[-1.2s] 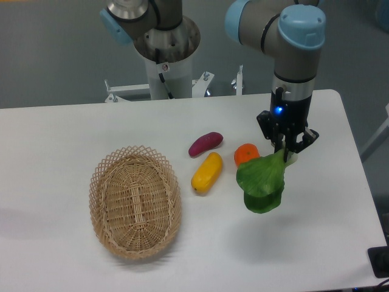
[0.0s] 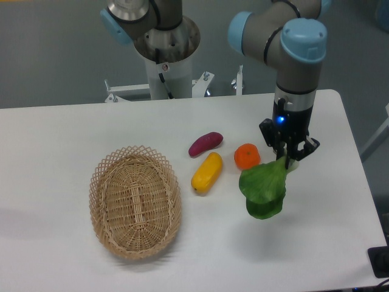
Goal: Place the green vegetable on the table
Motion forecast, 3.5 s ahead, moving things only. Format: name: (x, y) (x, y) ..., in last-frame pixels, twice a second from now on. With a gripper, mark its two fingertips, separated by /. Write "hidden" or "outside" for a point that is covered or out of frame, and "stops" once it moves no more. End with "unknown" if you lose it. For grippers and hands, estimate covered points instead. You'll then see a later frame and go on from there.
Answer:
green leafy vegetable: (265, 187) (267, 209) (254, 227) (245, 231) (248, 234) stops
gripper: (287, 165)/(279, 161) (295, 190)/(288, 186) (277, 210)/(271, 205) (268, 214)/(260, 207) (281, 218)/(254, 199) (296, 217)/(263, 201) (334, 192)/(295, 180) (337, 163)/(301, 146)

